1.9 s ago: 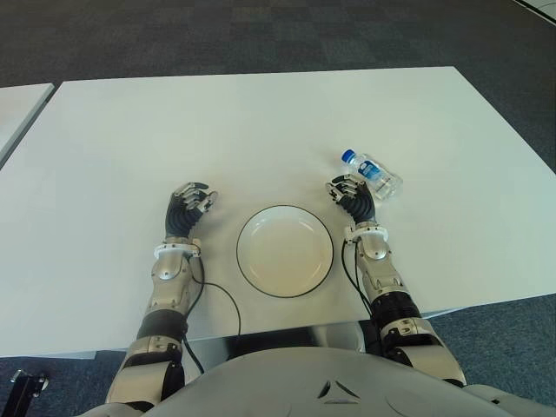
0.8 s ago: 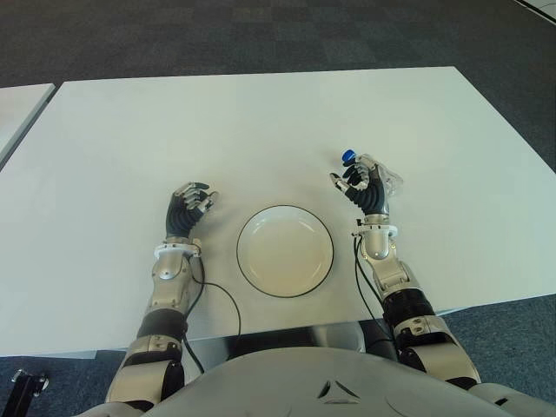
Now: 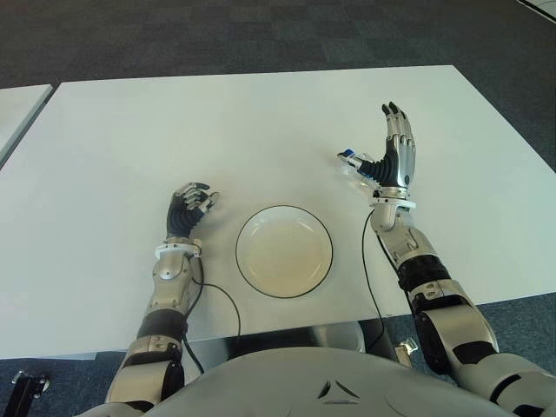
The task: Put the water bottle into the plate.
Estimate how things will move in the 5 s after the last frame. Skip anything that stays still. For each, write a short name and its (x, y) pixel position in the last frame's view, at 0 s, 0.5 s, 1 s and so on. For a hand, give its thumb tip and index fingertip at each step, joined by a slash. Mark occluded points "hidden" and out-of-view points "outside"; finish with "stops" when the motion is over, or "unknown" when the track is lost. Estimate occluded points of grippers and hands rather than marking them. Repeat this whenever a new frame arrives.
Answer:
right robot hand: (338, 155)/(383, 105) (339, 148)/(377, 116) (340, 150)/(367, 138) (339, 158)/(367, 143) (340, 169)/(369, 151) (344, 181)/(370, 157) (349, 189)/(373, 160) (351, 190)/(374, 159) (352, 190)/(376, 158) (353, 186)/(378, 157) (354, 181)/(380, 157)

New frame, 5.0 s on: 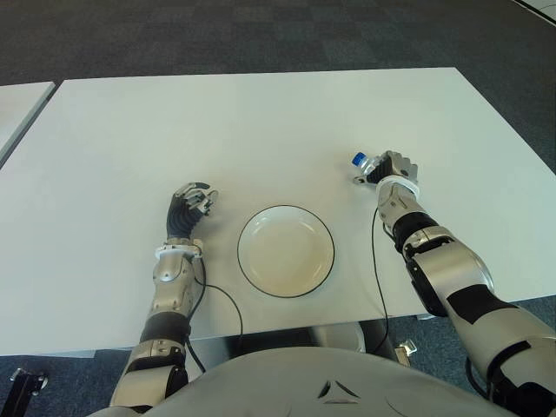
clear water bottle with blue cap: (383, 175) (374, 168) (368, 160) (362, 151) (347, 157) (317, 186) (292, 212) (287, 222) (282, 233) (281, 235) (281, 238)
right robot hand: (354, 181)/(380, 157) (343, 171)/(371, 149) (334, 162)/(364, 138) (327, 154)/(359, 125) (314, 164)/(340, 130) (295, 202)/(303, 161) (278, 235)/(272, 188) (276, 248)/(266, 200) (274, 261)/(261, 212) (275, 264)/(260, 215) (277, 268)/(260, 219)

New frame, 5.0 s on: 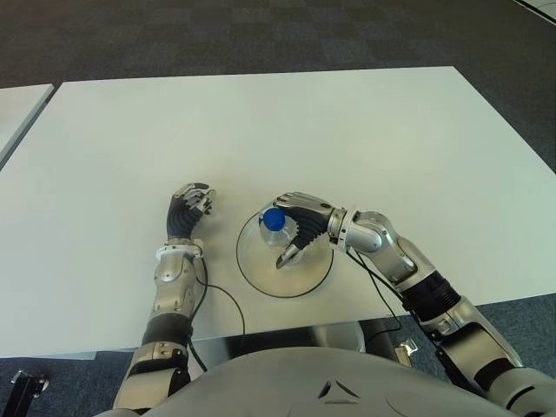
right robot hand: (277, 268)/(260, 219) (280, 275)/(251, 222) (277, 274)/(252, 222) (281, 262)/(257, 207) (281, 256)/(260, 201) (282, 249)/(263, 195) (288, 232)/(272, 182) (303, 211)/(288, 164) (323, 197)/(310, 147) (330, 187)/(334, 133) (331, 184)/(349, 140)

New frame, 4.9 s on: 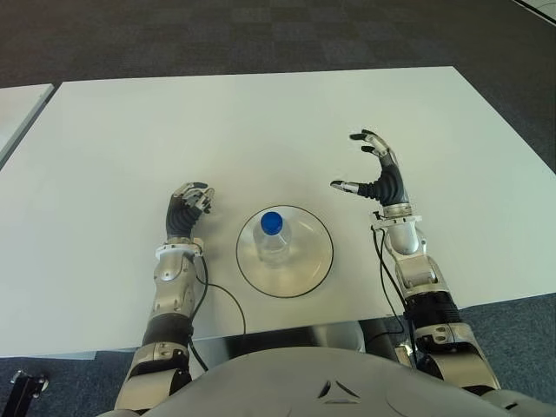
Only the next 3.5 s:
right robot hand: (330, 183)/(349, 136) (333, 187)/(349, 154) (332, 183)/(342, 162) (331, 179)/(335, 171) (334, 179)/(335, 172) (335, 179)/(335, 174) (332, 179)/(333, 176) (327, 181)/(330, 178)

